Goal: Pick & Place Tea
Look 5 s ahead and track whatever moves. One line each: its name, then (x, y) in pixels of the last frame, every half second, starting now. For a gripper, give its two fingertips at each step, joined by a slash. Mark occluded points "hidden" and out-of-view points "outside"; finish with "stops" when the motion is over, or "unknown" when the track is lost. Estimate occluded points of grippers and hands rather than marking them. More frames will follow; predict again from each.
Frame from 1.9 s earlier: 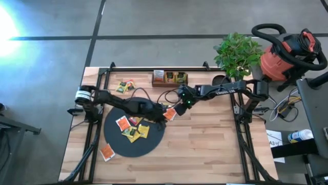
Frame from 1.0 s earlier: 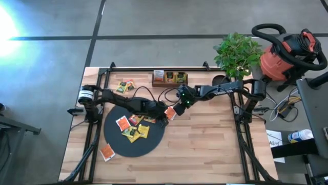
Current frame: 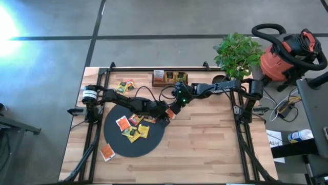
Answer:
orange and white tea bag: (171, 113) (171, 109) (171, 105) (166, 97) (160, 88) (159, 82) (160, 80) (161, 80) stops
robot's left gripper: (168, 115)/(170, 117) (168, 114)/(170, 117) (167, 109)/(169, 111) (155, 91)/(157, 92) (155, 84)/(155, 83) (154, 83)/(153, 82) (153, 80)/(152, 78) (153, 77)/(152, 75) (156, 81)/(155, 79) (157, 81)/(156, 80) (158, 83)/(157, 81)
robot's right gripper: (170, 109)/(172, 108) (174, 113)/(175, 112) (171, 105)/(171, 105) (170, 101)/(170, 101) (164, 86)/(164, 86) (164, 83)/(164, 83) (166, 80)/(166, 80) (166, 81)/(166, 81) (166, 81)/(166, 81) (166, 82)/(166, 82) (165, 84)/(165, 84)

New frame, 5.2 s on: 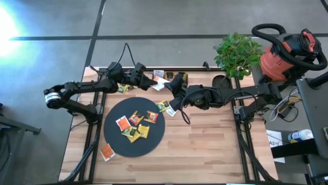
orange and white tea bag: (160, 83) (161, 83) (162, 83) (163, 81) (162, 77) (162, 76) (163, 76) (163, 75) (162, 75) (161, 76) (160, 78)
robot's left gripper: (158, 83)/(157, 82) (159, 83)/(159, 83) (160, 80)/(160, 80) (162, 83)/(162, 84) (161, 76)/(161, 76) (160, 76)/(160, 76) (161, 76)/(161, 77) (161, 77)/(161, 80) (153, 87)/(155, 89) (144, 98)/(146, 99) (141, 101)/(143, 102)
robot's right gripper: (165, 84)/(165, 84) (166, 83)/(166, 83) (168, 87)/(170, 82) (173, 86)/(176, 84) (170, 77)/(173, 76) (167, 78)/(170, 76) (167, 77)/(168, 76) (167, 77)/(167, 77) (169, 72)/(169, 72) (164, 69)/(164, 69) (164, 75)/(164, 75)

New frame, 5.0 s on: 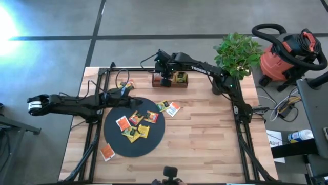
robot's left gripper: (141, 101)/(143, 102) (141, 100)/(143, 101) (142, 96)/(144, 97) (149, 90)/(150, 92) (154, 94)/(156, 96) (154, 94)/(156, 97) (149, 91)/(151, 93) (143, 88)/(146, 90) stops
robot's right gripper: (164, 75)/(164, 75) (163, 79)/(163, 79) (164, 80)/(164, 80) (159, 91)/(159, 91) (158, 91)/(158, 91) (154, 84)/(154, 84) (155, 73)/(155, 73) (155, 74)/(155, 74) (159, 76)/(159, 76) (157, 75)/(157, 75) (159, 77)/(160, 75)

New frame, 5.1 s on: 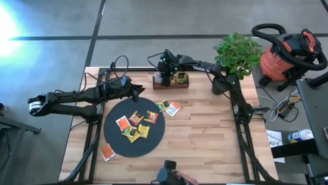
robot's left gripper: (143, 86)/(145, 88) (143, 91)/(145, 93) (146, 100)/(148, 103) (150, 108)/(151, 111) (151, 109)/(152, 112) (163, 114)/(164, 117) (168, 106)/(170, 110) (166, 103)/(168, 106) (162, 98)/(164, 101) (166, 106)/(168, 109) (164, 107)/(166, 111)
robot's right gripper: (160, 78)/(160, 75) (160, 79)/(161, 77) (171, 107)/(171, 105) (180, 118)/(181, 116) (187, 130)/(188, 129) (181, 115)/(183, 115) (178, 109)/(180, 109) (179, 110)/(180, 109) (177, 110)/(179, 109) stops

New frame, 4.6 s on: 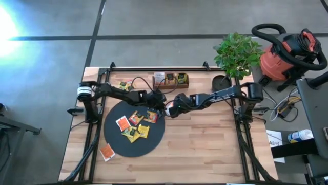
orange and white tea bag: (172, 108) (171, 108) (170, 108) (169, 107) (164, 97) (156, 79) (154, 74) (155, 80) (153, 83) (147, 84) (140, 86)
robot's left gripper: (166, 106)/(167, 109) (164, 106)/(166, 109) (166, 109)/(168, 112) (167, 112)/(168, 113) (163, 104)/(163, 104) (151, 78)/(151, 78) (147, 72)/(147, 72) (151, 80)/(151, 80) (148, 82)/(148, 82) (140, 87)/(140, 87) (136, 85)/(136, 85)
robot's right gripper: (176, 110)/(177, 109) (176, 110)/(177, 110) (174, 110)/(176, 110) (174, 110)/(175, 109) (170, 101)/(171, 100) (173, 86)/(174, 86) (170, 81)/(170, 81) (170, 76)/(171, 76) (174, 83)/(176, 80) (171, 87)/(173, 84) (170, 93)/(172, 89)

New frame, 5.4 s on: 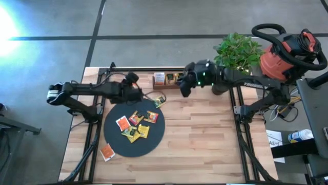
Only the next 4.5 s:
orange and white tea bag: (135, 86) hidden hidden hidden (143, 56) (132, 50) (135, 46) (144, 47) (149, 49) (152, 51)
robot's left gripper: (128, 80)/(128, 80) (122, 108)/(122, 108) (119, 109)/(119, 109) (132, 101)/(132, 101) (142, 73)/(142, 73) (132, 54)/(132, 54) (135, 54)/(135, 54) (149, 54)/(149, 54) (149, 55)/(149, 55) (151, 58)/(151, 58)
robot's right gripper: (175, 84)/(177, 82) (168, 84)/(169, 83) (170, 89)/(172, 88) (171, 91)/(172, 89) (167, 89)/(168, 87) (156, 65)/(158, 63) (155, 61)/(157, 58) (155, 61)/(157, 57) (156, 57)/(159, 54) (156, 57)/(159, 53)

